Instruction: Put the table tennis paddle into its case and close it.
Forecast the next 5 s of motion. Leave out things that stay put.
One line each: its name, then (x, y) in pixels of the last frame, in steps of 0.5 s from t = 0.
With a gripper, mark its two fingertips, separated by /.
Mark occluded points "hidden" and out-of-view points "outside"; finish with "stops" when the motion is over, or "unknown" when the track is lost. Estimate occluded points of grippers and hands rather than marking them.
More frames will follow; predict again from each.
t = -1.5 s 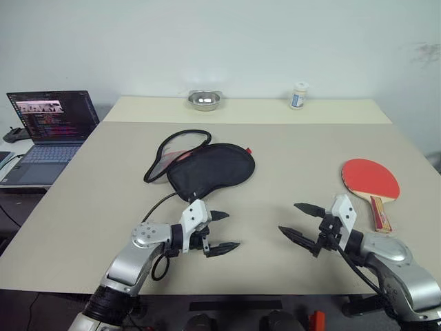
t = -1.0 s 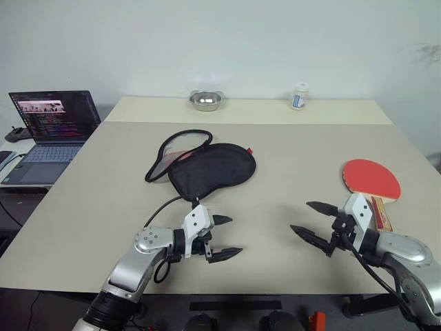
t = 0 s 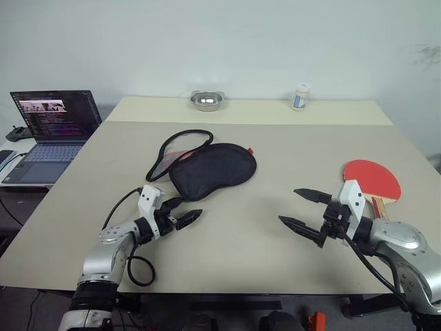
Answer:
black and red paddle case: (204, 164) (204, 163) (204, 163) (213, 166) (238, 171) (244, 175) (239, 179) (245, 178) (243, 178) (242, 177) (239, 177)
left gripper: (185, 199)/(203, 210) (190, 192)/(204, 201) (195, 186)/(206, 191) (214, 186)/(218, 190) (251, 197)/(254, 200) (252, 211)/(254, 214) (245, 219)/(247, 222) (209, 223)/(214, 252) (220, 205)/(223, 238) (226, 176)/(231, 207) (223, 175)/(228, 204)
right gripper: (294, 190)/(278, 217) (292, 193)/(279, 224) (290, 195)/(279, 231) (293, 192)/(283, 229) (299, 190)/(288, 227) (301, 190)/(290, 226) (302, 188)/(289, 223) (299, 190)/(277, 203) (287, 194)/(270, 207) (282, 190)/(267, 200) (292, 188)/(276, 196)

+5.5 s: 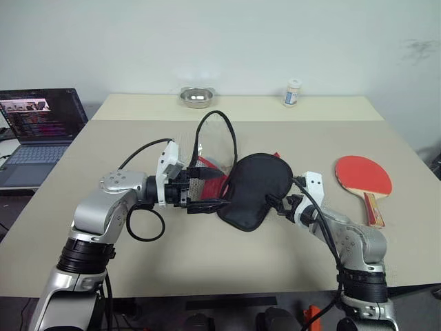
black and red paddle case: (236, 177) (234, 177) (260, 180) (269, 190) (270, 195) stops
red table tennis paddle: (365, 184) (362, 183) (365, 184) (365, 184) (365, 184) (366, 184) (365, 183) (360, 179) (307, 156) (297, 175) (297, 181)
blue-grey plush zipper charm: hidden hidden (220, 174) (224, 174) stops
left gripper: (225, 173)/(231, 202) (225, 173)/(232, 201) (226, 173)/(234, 201) (231, 174)/(238, 203) (234, 176)/(240, 206) (239, 177)/(244, 208) (245, 176)/(249, 208) (245, 176)/(249, 208) (235, 174)/(240, 205) stops
right gripper: (279, 190)/(266, 197) (266, 193)/(259, 197) (307, 182)/(304, 185) (318, 192)/(315, 195) (330, 189)/(324, 193) (372, 179)/(356, 192) (366, 190)/(353, 199) (363, 193)/(358, 197) (315, 178)/(308, 181) (303, 194)/(296, 198) (304, 198)/(296, 202)

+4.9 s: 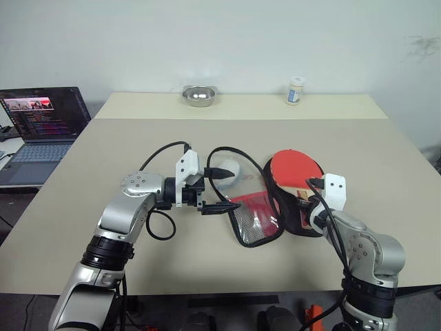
black and red paddle case: (270, 195) (271, 195) (270, 195) (271, 195) (281, 195) (294, 195) (304, 194) (303, 194) (296, 192) (260, 198) (264, 212)
red table tennis paddle: (298, 181) (296, 185) (295, 185) (297, 185) (299, 186) (301, 186) (303, 187) (302, 187) (296, 185) (260, 192) (263, 204)
blue-grey plush zipper charm: (227, 173) (227, 173) (227, 173) (229, 173) (231, 173) (235, 172) (237, 172) (237, 172) (232, 172) (220, 172) (220, 175)
left gripper: (235, 174)/(241, 205) (235, 174)/(241, 205) (220, 178)/(227, 207) (212, 197)/(213, 205) (226, 196)/(226, 199) (245, 190)/(245, 193) (256, 183)/(256, 186) (252, 181)/(252, 184) (247, 184)/(247, 187) (225, 202)/(224, 205) (228, 209)/(227, 211)
right gripper: (305, 198)/(297, 202) (304, 198)/(294, 202) (299, 194)/(279, 208) (326, 177)/(303, 203) (341, 176)/(317, 198) (350, 180)/(327, 194) (354, 190)/(331, 196) (338, 199)/(316, 203) (312, 200)/(308, 202) (269, 207)/(265, 210) (275, 220)/(272, 223)

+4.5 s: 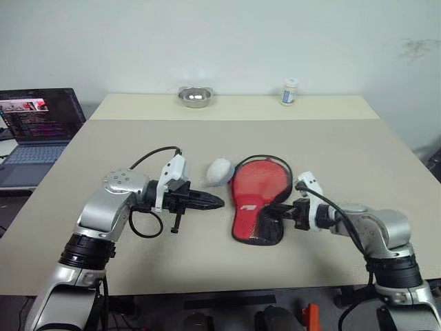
black and red paddle case: (260, 198) (264, 212) (268, 226) (269, 232) stops
red table tennis paddle: (260, 192) (263, 204) (266, 217) (267, 221) stops
blue-grey plush zipper charm: (220, 172) (220, 175) (221, 178) (221, 179) (221, 179) (220, 179) (220, 179) (222, 178) (233, 168) (247, 157) (292, 162)
left gripper: (225, 202)/(224, 205) (228, 209)/(227, 211) (231, 215)/(230, 218) (230, 210)/(230, 216) (224, 188)/(228, 201) (218, 167)/(230, 186) (218, 169)/(228, 188) (220, 176)/(227, 186) (233, 166)/(238, 174) (249, 153)/(253, 159) (296, 160)/(297, 166)
right gripper: (269, 207)/(265, 210) (275, 220)/(272, 223) (282, 233)/(279, 236) (279, 229)/(273, 236) (263, 206)/(249, 221) (259, 202)/(243, 221) (258, 200)/(241, 219) (261, 200)/(244, 219) (263, 203)/(247, 223) (265, 206)/(248, 228) (265, 215)/(247, 238)

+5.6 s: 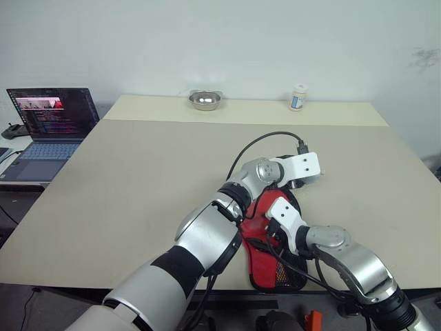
black and red paddle case: (271, 234) (269, 232) (270, 232) (270, 232) (271, 232) (271, 232) (273, 233) (278, 235) (284, 238) (286, 240) (287, 241)
red table tennis paddle: (269, 223) (266, 222) (268, 221) (268, 222) (269, 222) (269, 222) (271, 223) (276, 224) (282, 227) (284, 229) (284, 230)
blue-grey plush zipper charm: (306, 173) (300, 173) (303, 170) (304, 170) (304, 170) (303, 171) (310, 188) (329, 225) (343, 267) (348, 301) (332, 317)
left gripper: (307, 171)/(306, 179) (294, 160)/(298, 174) (275, 153)/(285, 176) (270, 188)/(275, 215) (268, 194)/(274, 221) (269, 194)/(275, 221) (272, 194)/(278, 221) (275, 196)/(282, 222) (281, 199)/(288, 225) (283, 201)/(291, 228) (283, 202)/(291, 229)
right gripper: (263, 216)/(246, 239) (264, 212)/(245, 235) (287, 204)/(268, 227) (316, 185)/(298, 205) (324, 150)/(306, 157) (307, 160)/(296, 166) (311, 180)/(305, 183) (328, 217)/(322, 221) (343, 261)/(337, 266) (349, 299)/(343, 304) (351, 306)/(344, 324)

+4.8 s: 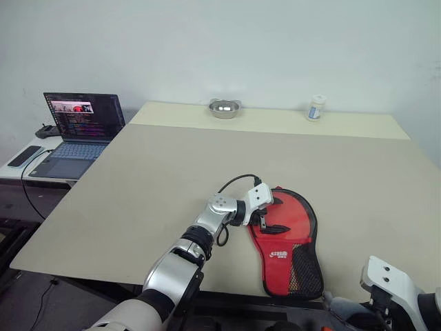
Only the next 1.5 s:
blue-grey plush zipper charm: (350, 315) (305, 319) (311, 316) (300, 318)
left gripper: (283, 202)/(291, 229) (283, 203)/(290, 230) (263, 198)/(268, 225) (230, 187)/(243, 212)
right gripper: (351, 314)/(345, 320) (349, 294)/(341, 329) (321, 194)/(309, 215) (316, 181)/(301, 197)

